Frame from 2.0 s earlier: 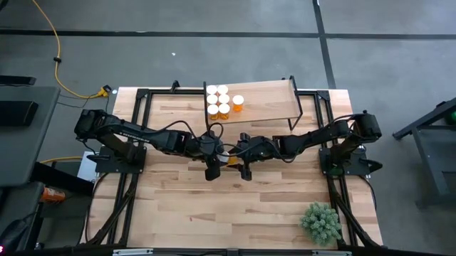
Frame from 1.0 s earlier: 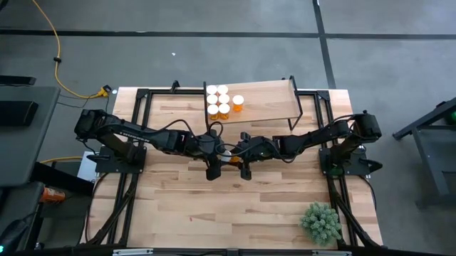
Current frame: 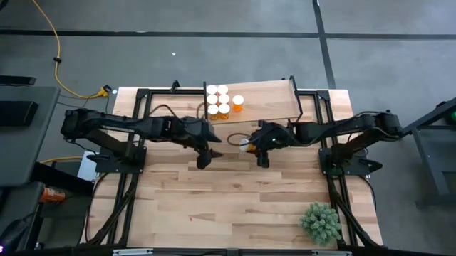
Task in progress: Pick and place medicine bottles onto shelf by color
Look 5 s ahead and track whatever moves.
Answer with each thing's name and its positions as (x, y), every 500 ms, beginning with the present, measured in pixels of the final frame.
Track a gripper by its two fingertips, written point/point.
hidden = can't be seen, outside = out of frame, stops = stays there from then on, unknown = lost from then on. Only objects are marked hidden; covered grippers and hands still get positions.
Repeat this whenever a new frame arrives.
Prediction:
orange medicine bottle with white cap: (248, 146) (261, 129) (245, 115) (239, 113) stops
robot's left gripper: (222, 145)/(223, 157) (220, 132)/(223, 144) (221, 132)/(223, 143) (221, 132)/(223, 143) (221, 132)/(223, 144) (221, 132)/(223, 144) (221, 132)/(223, 144) (221, 133)/(223, 144) (221, 133)/(223, 145) (220, 131)/(223, 143) (220, 129)/(223, 140)
robot's right gripper: (247, 152)/(247, 144) (253, 132)/(256, 126) (238, 118)/(243, 111) (233, 115)/(238, 109) (234, 115)/(239, 109) (233, 116)/(240, 108) (233, 119)/(240, 111) (239, 119)/(247, 109) (242, 125)/(248, 115) (246, 119)/(246, 119) (244, 117)/(244, 117)

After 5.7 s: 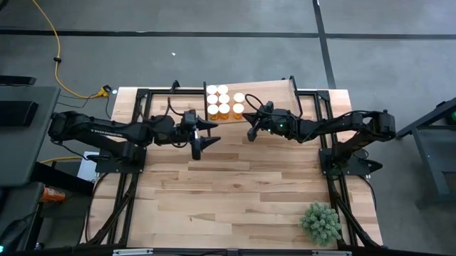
robot's left gripper: (219, 126)/(221, 138) (200, 120)/(199, 133) (190, 117)/(190, 118) (189, 134)/(189, 134) (174, 136)/(174, 136) (180, 144)/(180, 144) stops
robot's right gripper: (242, 114)/(242, 114) (252, 120)/(252, 120) (263, 117)/(263, 117) (263, 119)/(263, 119) (263, 119)/(263, 119) (263, 119)/(263, 119) (275, 130)/(275, 130) (299, 135)/(299, 135) (289, 135)/(289, 135) (285, 137)/(285, 137) (285, 137)/(285, 137)

